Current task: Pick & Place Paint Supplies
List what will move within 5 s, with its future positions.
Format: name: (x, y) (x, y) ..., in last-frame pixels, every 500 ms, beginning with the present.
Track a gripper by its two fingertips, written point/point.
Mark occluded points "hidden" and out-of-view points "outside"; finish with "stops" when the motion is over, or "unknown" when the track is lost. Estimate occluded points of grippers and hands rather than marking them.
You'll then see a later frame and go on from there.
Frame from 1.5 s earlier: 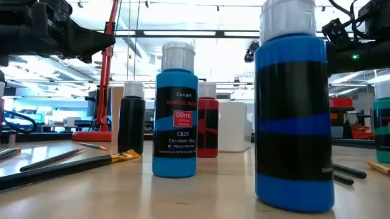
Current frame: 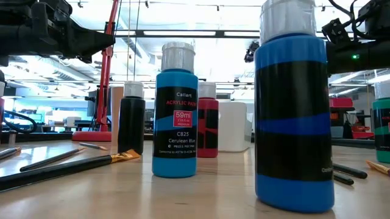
robot's left gripper: (115, 42)/(114, 40) (115, 42)/(114, 40) (115, 41)/(114, 39) (114, 29)/(112, 26) (115, 20)/(110, 12) (119, 5)/outside (122, 11)/(120, 3) (122, 10)/(119, 2) (122, 10)/(119, 2) (123, 16)/(122, 9) (122, 19)/(123, 13)
robot's right gripper: (283, 68)/(283, 68) (283, 68)/(283, 68) (283, 68)/(283, 68) (282, 60)/(282, 60) (285, 36)/(285, 37) (288, 40)/(280, 47) (286, 60)/(276, 69) (282, 70)/(277, 74) (282, 46)/(277, 50) (277, 15)/(274, 18) (232, 31)/(232, 34)

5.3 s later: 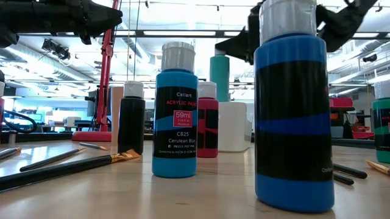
mint green paint bottle: (219, 77) (217, 92) (214, 107) (213, 113) stops
robot's left gripper: (122, 19)/(123, 13) (122, 21)/(123, 15) (123, 21)/(123, 15) (123, 23)/(123, 17) (124, 21)/(123, 14) outside outside outside outside outside outside
robot's right gripper: (214, 48)/(215, 51) (206, 70)/(209, 72) (205, 82)/(209, 84) (206, 75)/(213, 77) (200, 53)/(204, 59) (199, 54)/(202, 60) stops

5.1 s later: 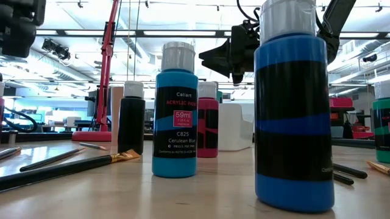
lavender paint bottle: hidden hidden hidden hidden (36, 50) (110, 40) (127, 49) (129, 51) (136, 57) (173, 45) (222, 32)
robot's left gripper: outside outside outside outside outside outside (141, 4)/outside (142, 5)/outside (146, 11)/(140, 5) outside outside
robot's right gripper: (199, 56)/(201, 63) (199, 56)/(201, 63) (199, 50)/(202, 57) (199, 50)/(202, 57) (198, 37)/(197, 47) (161, 25)/(161, 40) (123, 16)/(130, 33) (118, 21)/(125, 34) (121, 31)/(127, 41) (160, 29)/(164, 37) (210, 13)/(213, 17)

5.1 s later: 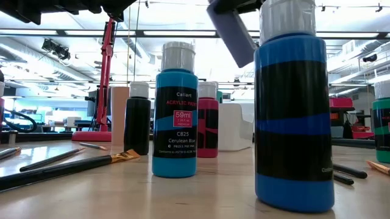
lavender paint bottle: (232, 29) (238, 54) (233, 84) (230, 105) (231, 113) stops
robot's right gripper: (218, 11)/(221, 15) (238, 48)/(243, 54) (226, 71)/(233, 76) (221, 89)/(229, 92) (221, 95)/(230, 97) (220, 86)/(230, 89) (218, 52)/(226, 60) (214, 21)/(212, 35) stops

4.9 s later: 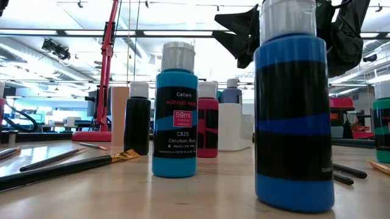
yellow paint bottle: hidden hidden hidden hidden hidden (71, 11) (138, 26) (157, 43) (165, 45) (179, 49) (179, 51)
robot's left gripper: outside outside outside outside outside outside outside (167, 12)/(167, 7) (169, 7)/(168, 1) (187, 9)/(188, 4) (186, 14)/(187, 9)
robot's right gripper: (215, 18)/(212, 33) (215, 18)/(212, 33) (214, 19)/(212, 34) (214, 19)/(212, 34) (197, 4)/(196, 20) outside/(160, 7) outside/(161, 13) (160, 9)/(167, 26) (160, 11)/(168, 26) (160, 14)/(166, 29) (162, 21)/(165, 32)

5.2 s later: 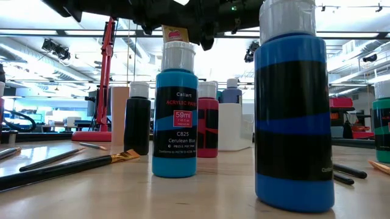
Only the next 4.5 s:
yellow paint bottle: (179, 52) (188, 56) (201, 56) (206, 72) hidden hidden hidden hidden (204, 111) (204, 111)
robot's left gripper: (186, 15)/(187, 10) (186, 13)/(187, 6) (183, 16)/(186, 9) (183, 16)/(186, 9) (183, 16)/(186, 9) (183, 16)/(186, 10) (183, 16)/(186, 10) (183, 17)/(186, 11) (183, 22)/(183, 14) outside
robot's right gripper: (162, 22)/(165, 32) (165, 35)/(169, 44) (186, 26)/(194, 33) (190, 47)/(200, 54) (192, 69)/(203, 73) (190, 83)/(202, 86) (188, 85)/(201, 88) (187, 78)/(201, 81) (187, 48)/(200, 54) (186, 17)/(181, 30)

